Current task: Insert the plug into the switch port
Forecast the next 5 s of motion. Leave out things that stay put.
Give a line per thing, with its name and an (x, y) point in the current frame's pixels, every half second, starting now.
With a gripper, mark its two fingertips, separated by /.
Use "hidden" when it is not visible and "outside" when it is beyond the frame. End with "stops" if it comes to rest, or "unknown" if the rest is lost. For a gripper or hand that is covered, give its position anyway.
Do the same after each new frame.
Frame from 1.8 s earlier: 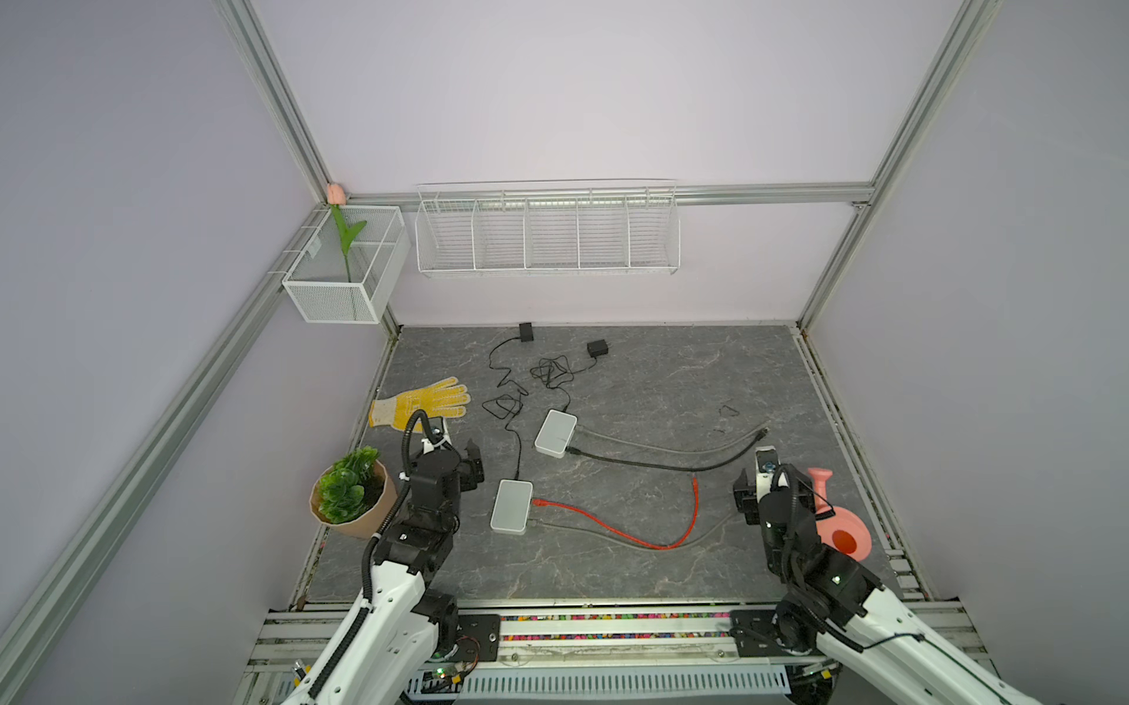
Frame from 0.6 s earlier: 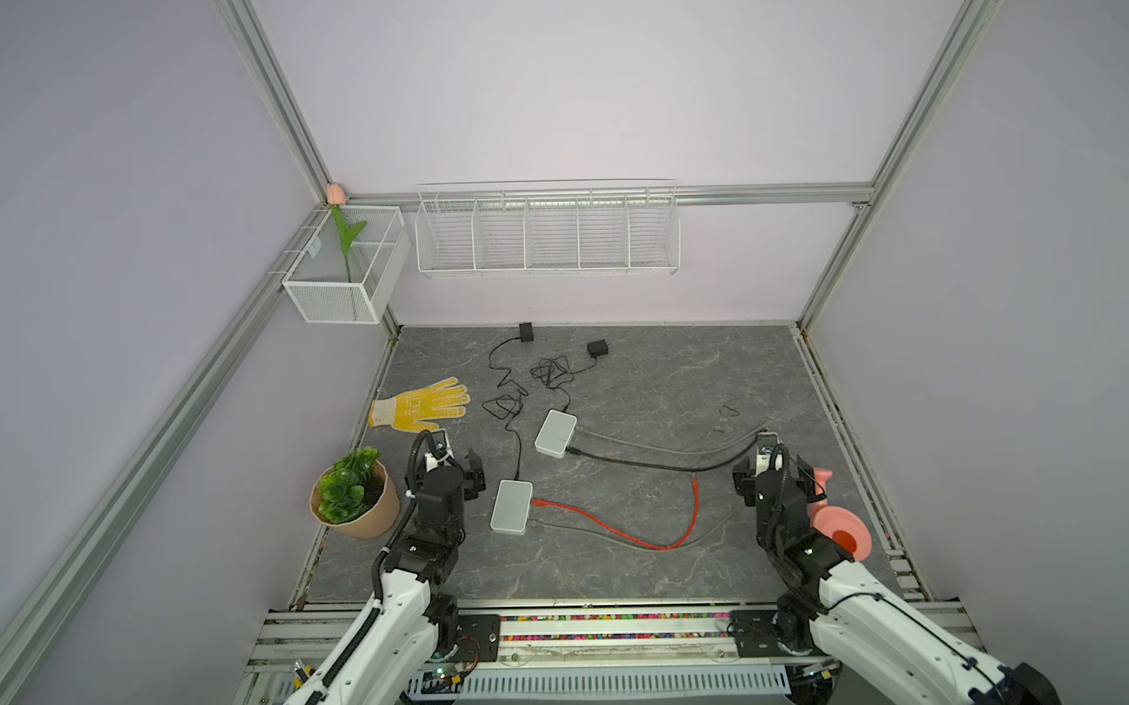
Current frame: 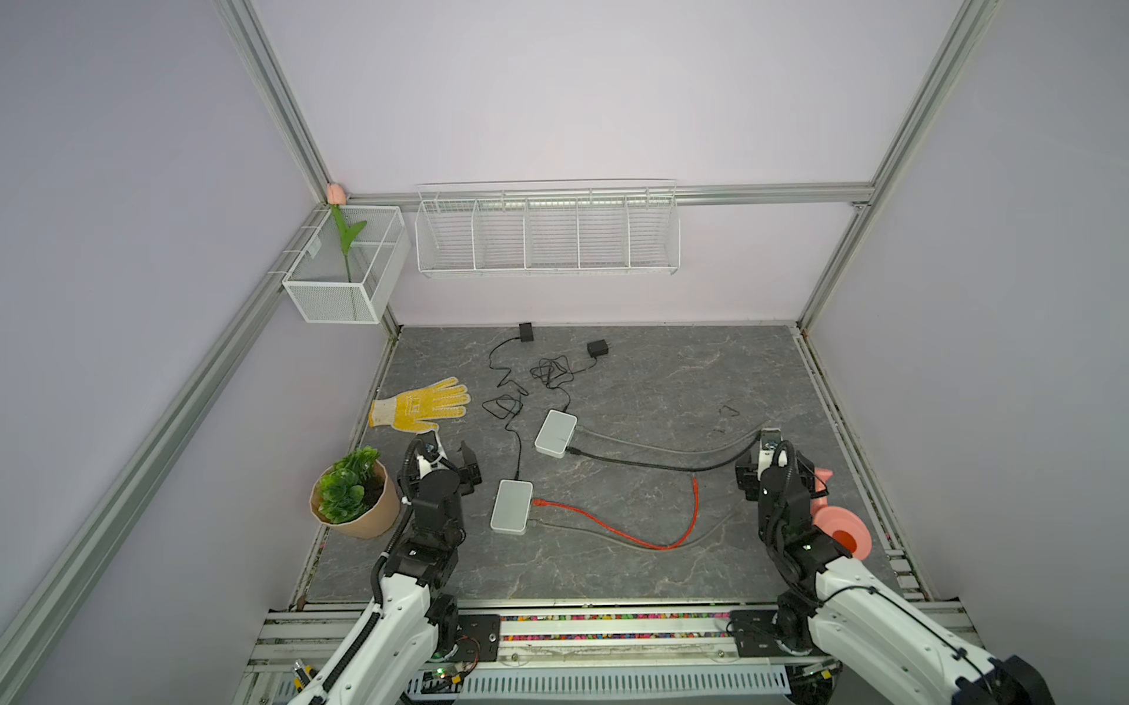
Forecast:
left gripper: (411, 455)/(464, 442) (406, 461)/(457, 447) (406, 459)/(456, 442) (402, 455)/(450, 435) (399, 452)/(448, 431) (402, 451)/(450, 431) (417, 445)/(466, 433) (436, 435)/(486, 434) (435, 429)/(486, 429) (431, 420)/(479, 415) (425, 419)/(472, 412)
right gripper: (746, 455)/(799, 453) (746, 451)/(798, 450) (738, 442)/(787, 439) (730, 435)/(780, 432) (732, 429)/(780, 429) (733, 427)/(781, 427) (731, 427)/(777, 426) (725, 428)/(771, 425) (733, 426)/(778, 422) (739, 415)/(785, 414) (739, 417)/(785, 415)

